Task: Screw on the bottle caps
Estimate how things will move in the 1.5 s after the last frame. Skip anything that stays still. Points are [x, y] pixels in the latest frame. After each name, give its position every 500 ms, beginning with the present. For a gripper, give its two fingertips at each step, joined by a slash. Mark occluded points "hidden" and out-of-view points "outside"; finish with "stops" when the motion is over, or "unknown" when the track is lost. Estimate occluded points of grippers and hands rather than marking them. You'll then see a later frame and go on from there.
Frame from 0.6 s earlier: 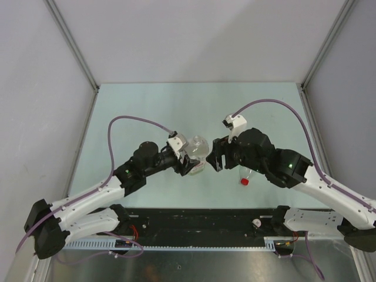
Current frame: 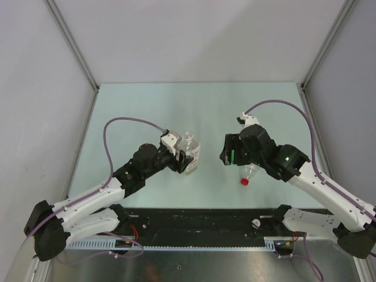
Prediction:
clear bottle with white label: [189, 155] [186, 157] [181, 164] [180, 166]
robot's left gripper: [181, 147]/[193, 157] [179, 149]/[190, 158] [174, 157]/[186, 166] [167, 150]/[183, 160]
robot's right gripper: [221, 156]/[236, 155] [233, 176]/[248, 178] [241, 151]/[257, 156] [247, 146]/[264, 151]

